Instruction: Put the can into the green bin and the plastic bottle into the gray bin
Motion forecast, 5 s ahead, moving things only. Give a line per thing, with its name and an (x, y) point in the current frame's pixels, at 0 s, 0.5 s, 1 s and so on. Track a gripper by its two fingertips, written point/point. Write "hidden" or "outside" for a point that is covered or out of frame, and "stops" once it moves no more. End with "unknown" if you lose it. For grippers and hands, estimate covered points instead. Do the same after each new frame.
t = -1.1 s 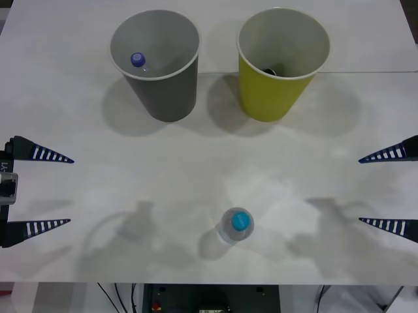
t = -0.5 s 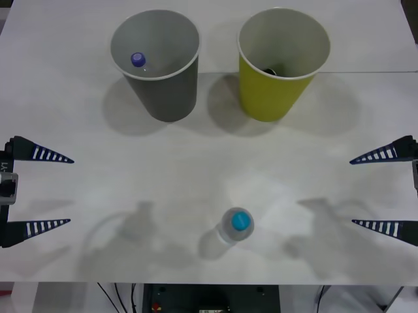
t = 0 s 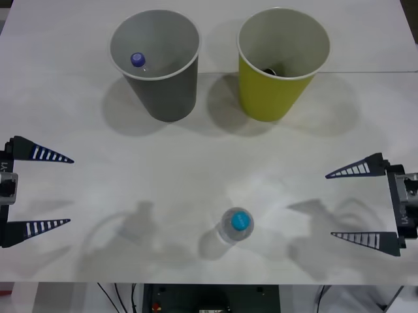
clear plastic bottle with light blue cap: (235, 226) (235, 226) (235, 226) (235, 226) (235, 226) (236, 226) (238, 227) (243, 216) (246, 190) (248, 159) (250, 129)
robot's right gripper: (334, 232)/(328, 179) (307, 234)/(304, 184) (283, 246)/(279, 195) (262, 249)/(257, 199) (240, 252)/(236, 203) (223, 254)/(220, 207) (222, 235)/(221, 225) (227, 225)/(226, 218) (232, 198)/(233, 193) (235, 174)/(237, 169) (230, 134)/(233, 131)

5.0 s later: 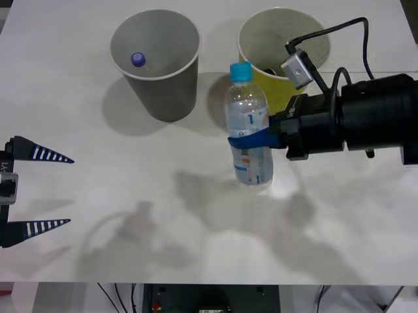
clear plastic bottle with light blue cap: (250, 129) (227, 89) (204, 48) (185, 32) (167, 32) (150, 31) (175, 61) (172, 66) stops
robot's right gripper: (230, 134)/(233, 131) (218, 90)/(221, 86) (190, 41)/(193, 38) (148, 11)/(152, 8) outside (119, 10)/outside (140, 27)/(168, 1) (197, 78)/(210, 38) (246, 127)/(243, 78) (295, 165)/(284, 112) (334, 203)/(322, 148)

